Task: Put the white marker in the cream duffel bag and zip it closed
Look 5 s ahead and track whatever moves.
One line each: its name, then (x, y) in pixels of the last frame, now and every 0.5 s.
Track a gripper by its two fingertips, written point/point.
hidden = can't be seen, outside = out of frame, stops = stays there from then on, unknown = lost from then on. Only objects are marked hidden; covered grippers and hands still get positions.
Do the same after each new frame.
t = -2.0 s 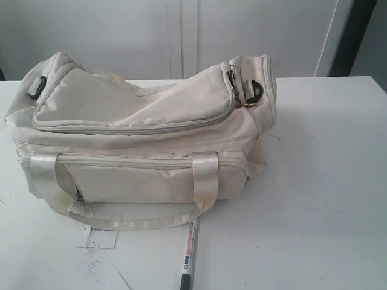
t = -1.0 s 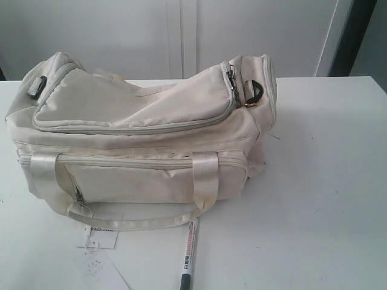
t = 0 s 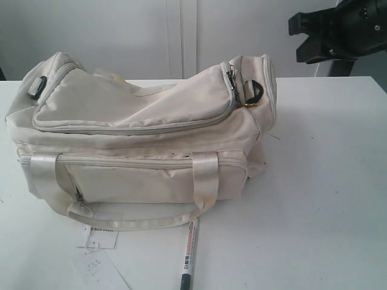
left gripper: outside outside outside outside outside outside (71, 100)/(77, 82) (148, 93)/(150, 70) (198, 97)/(201, 79) (236, 104)/(241, 94) (237, 118)/(248, 103)
right gripper: (298, 58)/(308, 62) (261, 58)/(290, 66) (254, 72)/(276, 80) (256, 79)/(266, 77) stops

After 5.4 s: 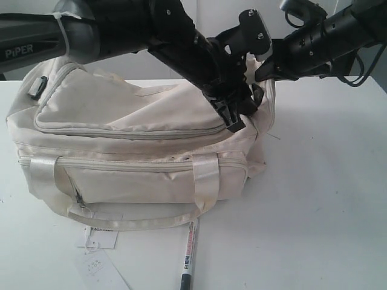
left gripper: (238, 129)/(254, 110) (235, 137)/(252, 115) (232, 145)/(247, 122) (230, 127)/(242, 107) (229, 119)/(241, 100) (229, 110)/(240, 93) (228, 102)/(239, 86) (223, 106)/(235, 91) (220, 105)/(231, 92) (224, 102)/(233, 92) (232, 98)/(239, 91)
right gripper: (256, 79)/(266, 77) (256, 79)/(266, 77) (256, 80)/(266, 78) (256, 79)/(266, 77) (255, 78)/(265, 77) (254, 78)/(264, 77) (253, 77)/(262, 77) (251, 76)/(263, 78) (249, 73)/(267, 78) (246, 59)/(268, 67) (241, 49)/(261, 58)

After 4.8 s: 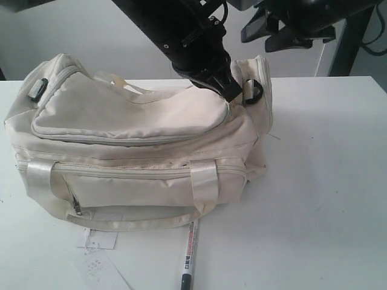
left gripper: (233, 98)/(239, 91) (231, 98)/(238, 91) (230, 98)/(238, 92) (227, 101)/(235, 94) (220, 102)/(230, 93) (218, 104)/(228, 94) (220, 106)/(231, 98) (221, 107)/(232, 98) (222, 106)/(233, 97) (221, 105)/(231, 96) (218, 105)/(228, 96)
right gripper: (243, 40)/(267, 50) (237, 62)/(253, 70) (231, 74)/(240, 81) (227, 74)/(234, 79) (225, 74)/(232, 77) (227, 70)/(235, 73) (226, 65)/(240, 70) (218, 72)/(238, 78) (218, 81)/(232, 88) (218, 86)/(227, 91) (216, 85)/(224, 89)

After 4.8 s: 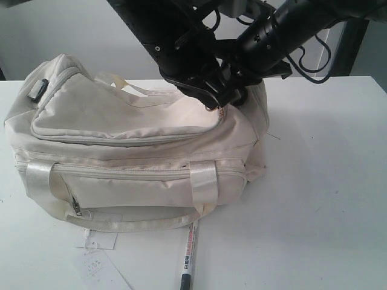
left gripper: (219, 106)/(229, 97) (216, 105)/(226, 95) (213, 109)/(222, 100) (209, 119)/(219, 109) (207, 117)/(217, 108) (205, 107)/(215, 99) (202, 106)/(211, 98) (198, 108)/(207, 100) (200, 97)/(209, 89) (200, 90)/(210, 82) (199, 91)/(209, 83)
right gripper: (218, 86)/(225, 91) (215, 84)/(222, 88) (213, 83)/(219, 87) (212, 81)/(217, 85) (211, 78)/(216, 82) (210, 72)/(216, 76) (223, 73)/(238, 76) (239, 76)/(265, 77) (233, 88)/(245, 101) (230, 95)/(233, 117) (233, 93)/(238, 116)

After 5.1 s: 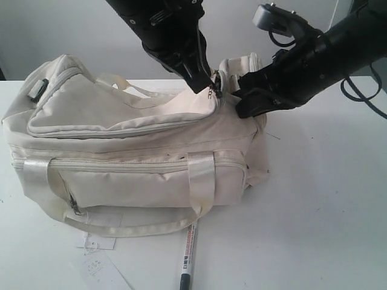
left gripper: (199, 91)/(209, 83) (194, 85)/(205, 77) (194, 85)/(205, 77) (193, 85)/(204, 77) (189, 88)/(200, 80) (181, 97)/(192, 89) (180, 109)/(193, 101) (181, 115)/(196, 108) (187, 118)/(203, 112) (188, 117)/(204, 111) (189, 116)/(205, 109)
right gripper: (234, 93)/(239, 115) (236, 68)/(260, 73) (210, 79)/(215, 89) (206, 61)/(210, 74) (204, 75)/(208, 84) (198, 72)/(202, 76) (197, 75)/(201, 79) (200, 71)/(208, 76) (211, 55)/(227, 64) (200, 68)/(205, 82) (202, 89)/(208, 100)

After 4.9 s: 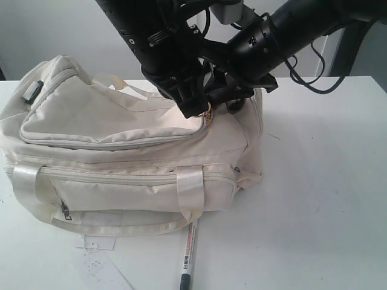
left gripper: (189, 116)/(205, 109) (189, 115)/(205, 108) (185, 118)/(201, 112) (183, 119)/(199, 114) (182, 121)/(198, 116) (179, 130)/(192, 124) (173, 135)/(186, 128) (172, 135)/(184, 129) (160, 142)/(172, 135) (143, 146)/(156, 139) (139, 147)/(151, 140)
right gripper: (201, 88)/(207, 100) (202, 91)/(208, 100) (200, 88)/(204, 94) (197, 84)/(201, 89) (197, 75)/(201, 80) (199, 69)/(203, 73) (203, 69)/(207, 73) (204, 70)/(209, 74) (205, 72)/(209, 76) (206, 74)/(210, 79) (207, 75)/(211, 80)

